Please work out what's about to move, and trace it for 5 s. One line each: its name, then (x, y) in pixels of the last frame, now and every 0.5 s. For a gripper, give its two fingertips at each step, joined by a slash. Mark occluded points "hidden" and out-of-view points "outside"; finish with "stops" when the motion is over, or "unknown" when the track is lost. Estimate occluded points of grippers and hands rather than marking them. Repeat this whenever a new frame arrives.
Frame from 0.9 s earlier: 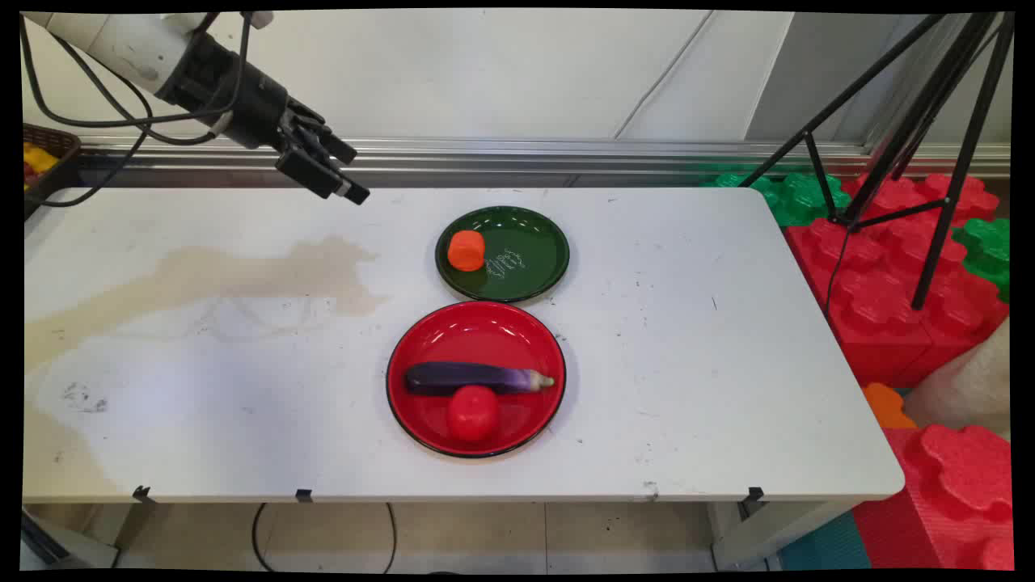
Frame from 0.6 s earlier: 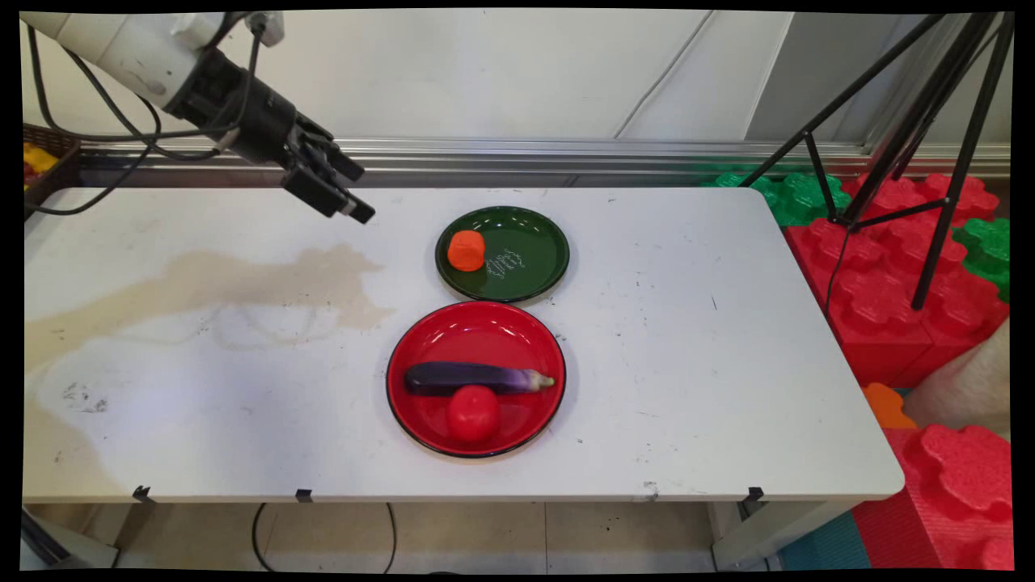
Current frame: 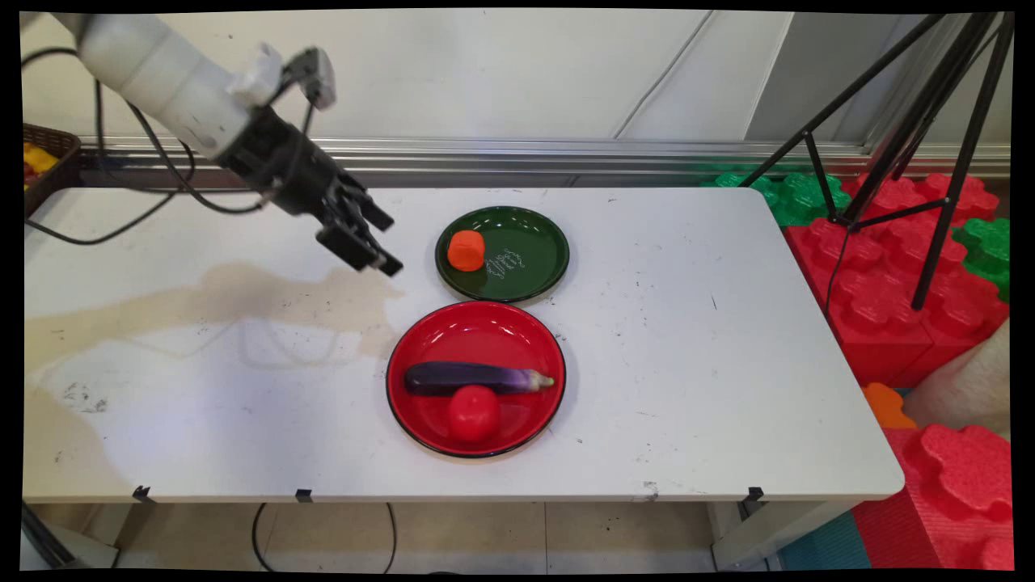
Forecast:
purple eggplant: (474, 378) (474, 378) (474, 378) (474, 378) (474, 378) (474, 378) (471, 365) (456, 341) (424, 316) (375, 291) (337, 273)
robot gripper: (398, 270)/(390, 225) (411, 327)/(405, 279) (414, 382)/(412, 325) (414, 398)/(419, 344) (420, 403)/(425, 357) (422, 394)/(422, 363) (414, 382)/(416, 351) (403, 360)/(402, 329) (370, 339)/(369, 307) (323, 316)/(321, 283) (288, 297)/(286, 266)

